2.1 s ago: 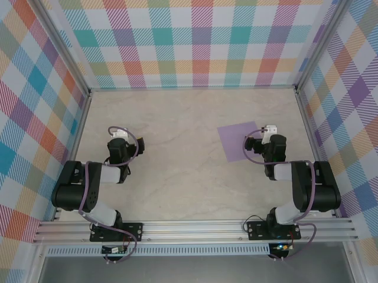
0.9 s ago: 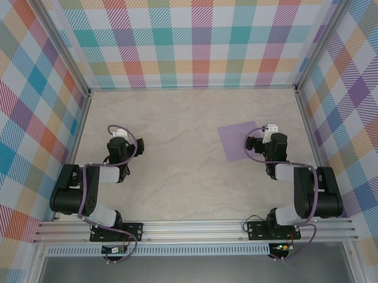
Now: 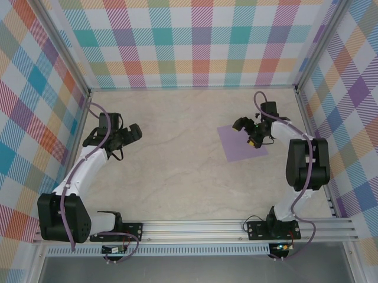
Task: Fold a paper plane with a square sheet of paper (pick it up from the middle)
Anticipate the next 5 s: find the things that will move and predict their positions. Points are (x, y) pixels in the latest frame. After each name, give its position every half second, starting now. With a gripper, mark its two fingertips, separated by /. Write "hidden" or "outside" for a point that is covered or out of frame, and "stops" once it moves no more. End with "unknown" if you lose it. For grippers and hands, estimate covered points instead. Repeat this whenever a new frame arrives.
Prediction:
purple square sheet of paper: (242, 141) (242, 141) (232, 150) (221, 159) (211, 168) (210, 173) (205, 176) stops
robot's left gripper: (117, 140)/(136, 132) (118, 140)/(138, 132) (121, 143)/(140, 135) (121, 144)/(140, 136) (127, 146)/(145, 137) (138, 151)/(155, 141) (145, 155)/(161, 145) (145, 157)/(161, 147) stops
robot's right gripper: (234, 129)/(247, 141) (225, 132)/(238, 143) (211, 158)/(227, 167) (191, 162)/(209, 168) (205, 153)/(223, 160) (203, 160)/(220, 170) (199, 163)/(220, 165) (194, 173)/(213, 169) (194, 176)/(213, 171) (198, 174)/(213, 171) (195, 169)/(215, 167)

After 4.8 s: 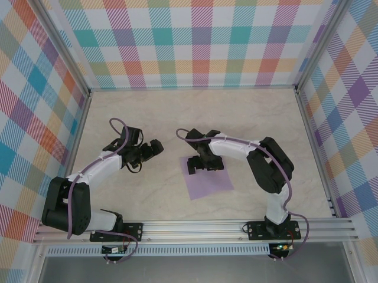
purple square sheet of paper: (206, 175) (206, 175) (211, 172) (208, 172) (204, 172) (190, 162) (187, 162) (193, 164) (196, 164) (199, 165) (200, 166)
robot's left gripper: (144, 159)/(160, 150) (144, 160)/(161, 150) (144, 160)/(161, 150) (145, 162)/(162, 153) (155, 167)/(168, 156) (168, 161)/(175, 150) (169, 163)/(177, 152) (176, 164)/(182, 156) (181, 164)/(187, 158) (183, 160)/(188, 155) (186, 157)/(190, 154)
robot's right gripper: (195, 172)/(214, 169) (196, 168)/(216, 167) (202, 162)/(222, 164) (203, 167)/(223, 167) (206, 167)/(216, 167) (181, 155)/(185, 157) (186, 157)/(192, 160) (190, 158)/(203, 162) (200, 161)/(212, 164) (201, 161)/(213, 166) (201, 163)/(214, 168)

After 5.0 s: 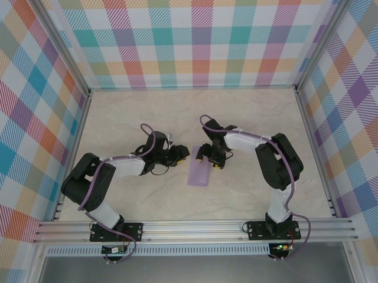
robot's left gripper: (186, 157)/(190, 154) (187, 160)/(190, 158) (191, 163)/(192, 162) (191, 163)/(191, 162) (192, 165)/(193, 165) (193, 166)/(193, 166) (193, 166)/(193, 166) (192, 168)/(192, 168) stops
robot's right gripper: (201, 163)/(214, 168) (201, 163)/(215, 168) (201, 163)/(215, 168) (201, 164)/(215, 168) (201, 164)/(215, 168) (201, 164)/(215, 168) (201, 164)/(215, 169) (201, 164)/(215, 169) (200, 163)/(215, 168) (200, 159)/(212, 163) (195, 162)/(196, 162)

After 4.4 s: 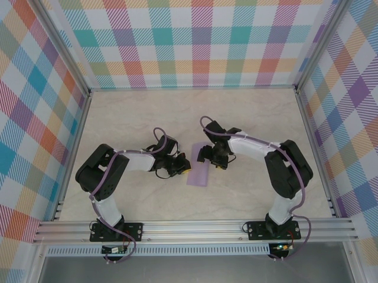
robot's right gripper: (202, 162)/(216, 166) (195, 160)/(196, 160) (197, 166)/(197, 166) (201, 167)/(201, 167) (208, 160)/(209, 160) (203, 159)/(203, 159) (210, 153)/(210, 153) (204, 156)/(204, 156) (211, 144)/(211, 144) (201, 170)/(201, 170) (210, 183)/(210, 183)

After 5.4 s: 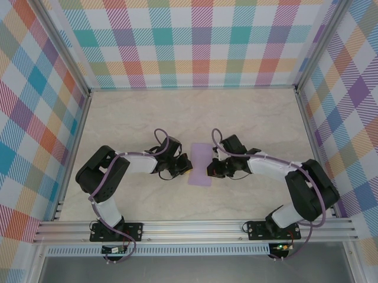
purple square sheet of paper: (201, 165) (201, 165) (197, 166) (191, 166) stops
robot's left gripper: (191, 172)/(191, 172) (190, 172)/(190, 172) (189, 168)/(189, 168) (179, 166)/(179, 166) (182, 165)/(183, 165) (195, 172)/(195, 172) (200, 172)/(200, 172) (198, 174)/(198, 174) (198, 174)/(198, 174) stops
robot's right gripper: (207, 175)/(207, 175) (205, 183)/(205, 183) (209, 174)/(209, 174) (194, 159)/(194, 159) (196, 162)/(196, 162) (200, 165)/(200, 165) (199, 167)/(200, 167) (199, 167)/(199, 167) (198, 167)/(198, 167) (201, 161)/(202, 161) (213, 147)/(213, 147)

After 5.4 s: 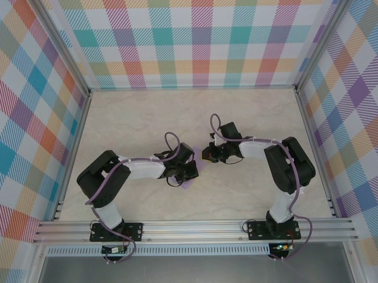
purple square sheet of paper: (191, 167) (191, 167) (191, 168) (191, 168) (191, 169) (191, 169) (192, 168) (198, 167) (199, 165) (197, 166) (196, 166)
robot's left gripper: (196, 176)/(196, 176) (205, 169)/(205, 169) (202, 172)/(202, 172) (196, 179)/(196, 179) (188, 188)/(188, 188) (184, 174)/(185, 173) (149, 161)/(160, 154) (140, 164)/(158, 154) (141, 166)/(158, 155) (144, 170)/(160, 159) (144, 171)/(160, 159)
robot's right gripper: (201, 158)/(201, 158) (202, 161)/(202, 161) (202, 161)/(202, 161) (202, 161)/(202, 161) (202, 161)/(202, 161) (201, 157)/(202, 158) (179, 166)/(184, 166) (187, 178)/(193, 176) (190, 158)/(204, 157) (190, 155)/(204, 156) (183, 163)/(199, 160)

